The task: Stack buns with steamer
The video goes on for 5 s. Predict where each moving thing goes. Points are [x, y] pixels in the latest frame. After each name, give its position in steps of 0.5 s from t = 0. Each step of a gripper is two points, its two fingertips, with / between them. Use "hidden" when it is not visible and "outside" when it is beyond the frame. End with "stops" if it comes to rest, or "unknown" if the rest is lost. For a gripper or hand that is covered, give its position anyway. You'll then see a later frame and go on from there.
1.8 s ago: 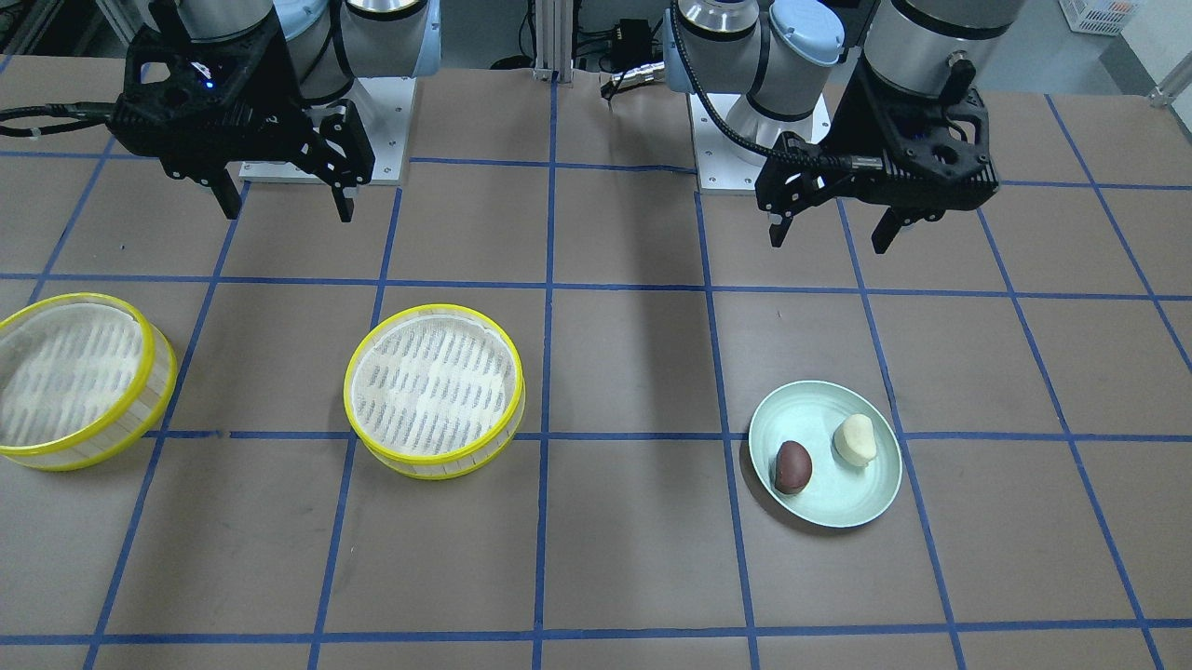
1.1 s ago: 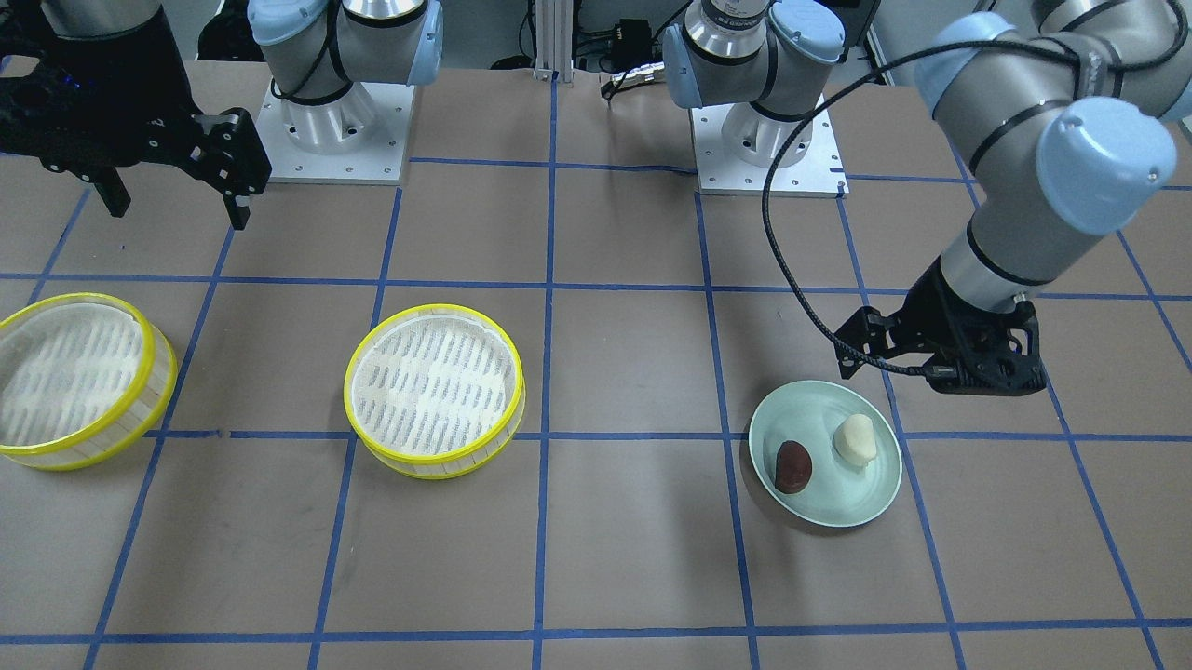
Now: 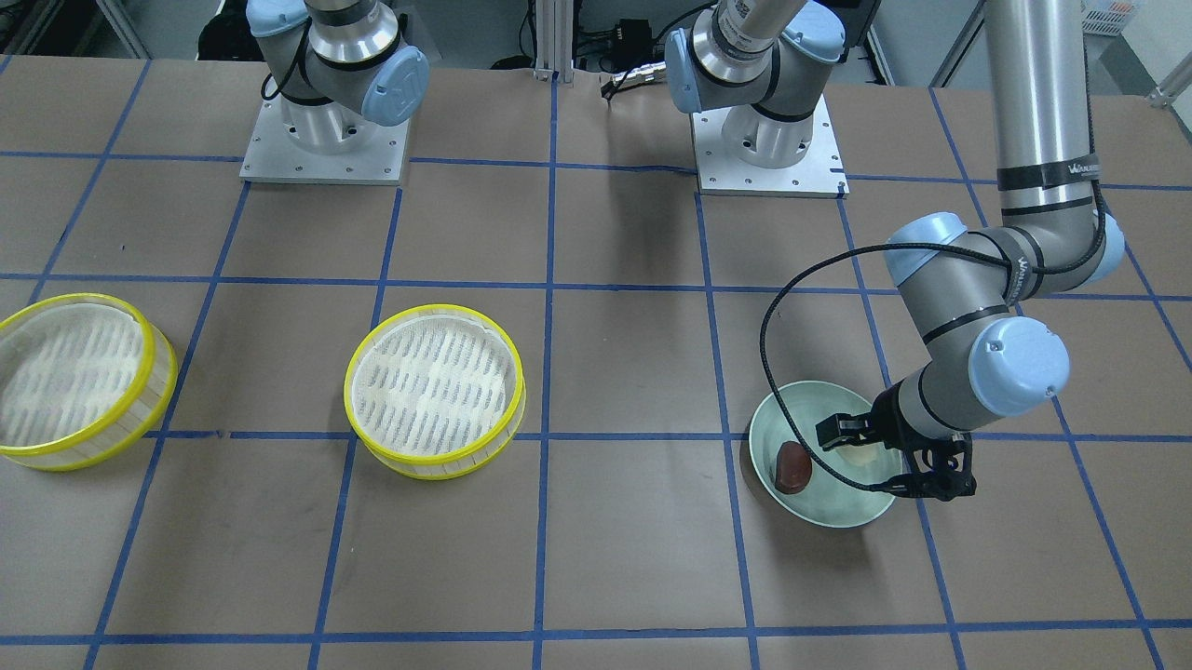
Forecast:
white bun: [855, 439] [859, 442] [858, 444] [779, 419] hidden hidden hidden hidden hidden [454, 376] [468, 372]
yellow-rimmed steamer tray: [76, 380] [76, 380] [76, 380] [76, 380] [67, 366] [53, 346] [39, 326] [55, 305] [91, 284] [132, 267] [224, 295]
robot's left gripper: [881, 441]/[824, 443] [868, 442]/[842, 443] [862, 445]/[856, 445] [810, 425]/[803, 425] [630, 375]/[625, 375] [499, 345]/[493, 346] [457, 348]/[452, 349] [466, 351]/[432, 354] [471, 349]/[426, 353] [473, 347]/[423, 351] [549, 372]/[486, 376]
robot's right gripper: outside outside outside outside outside outside outside outside [0, 250]/outside [13, 251]/[4, 250] [68, 264]/[60, 264]

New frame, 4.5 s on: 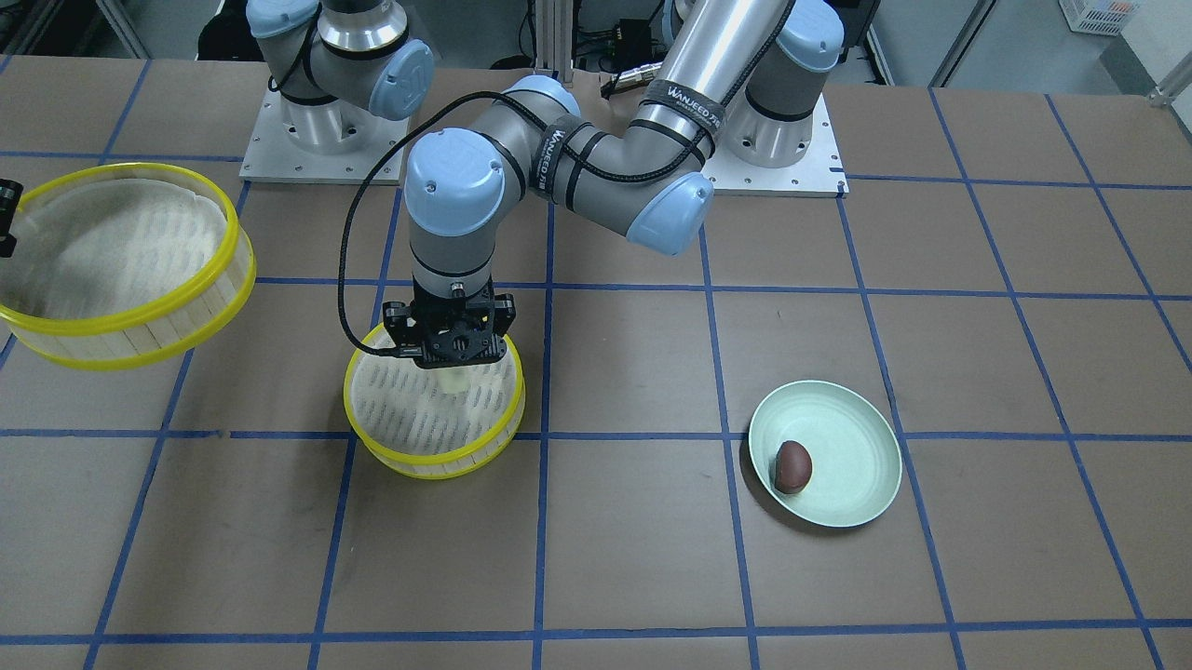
white bun: [453, 376] [467, 372] [481, 368] [492, 365] hidden hidden hidden hidden hidden hidden hidden
brown bun: [793, 465] [793, 465] [793, 465] [793, 465] [793, 465] [793, 465] [793, 465] [782, 459] [762, 449] [743, 438] [683, 418]
yellow-rimmed steamer tray: [123, 264] [215, 292] [308, 320] [384, 345] [405, 356] [426, 367] stops
robot's left gripper: [472, 347]/[424, 351] [534, 368]/[472, 372] [699, 407]/[629, 411] [795, 429]/[730, 429] [827, 461]/[764, 460] [843, 473]/[781, 473] [833, 471]/[772, 471] [816, 464]/[770, 464] [804, 467]/[794, 467] [781, 446]/[773, 446] [655, 393]/[647, 393]
robot's right gripper: [12, 250]/[3, 250] [57, 261]/[49, 261] [200, 305]/[192, 304] [299, 332]/[292, 332] [329, 347]/[322, 347] [342, 353]/[335, 353] [342, 357]/[335, 357] [346, 358]/[337, 358] [360, 359]/[297, 354] [352, 294]/[266, 289] [326, 225]/[229, 220]

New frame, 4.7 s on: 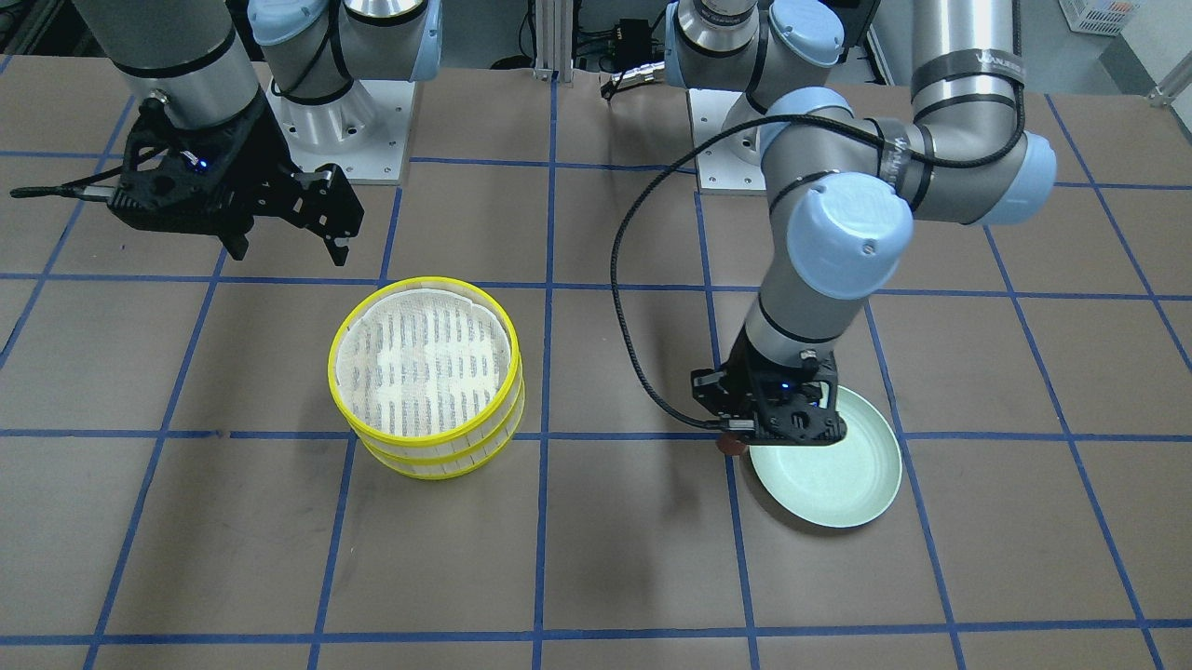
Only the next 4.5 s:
brown bun: [734, 434] [640, 405] [546, 376] [453, 348] [477, 344] [485, 344] [473, 346] stops
robot's left gripper: [736, 423]/[728, 423] [586, 370]/[578, 371] [475, 346]/[467, 346] [447, 340]/[434, 342] [475, 330]/[403, 337] [511, 345]/[433, 351] [693, 364]/[610, 372] [811, 285]/[720, 289] [850, 190]/[751, 190] [883, 236]/[783, 236]
robot's right gripper: [341, 260]/[250, 255] [320, 213]/[221, 207] stops

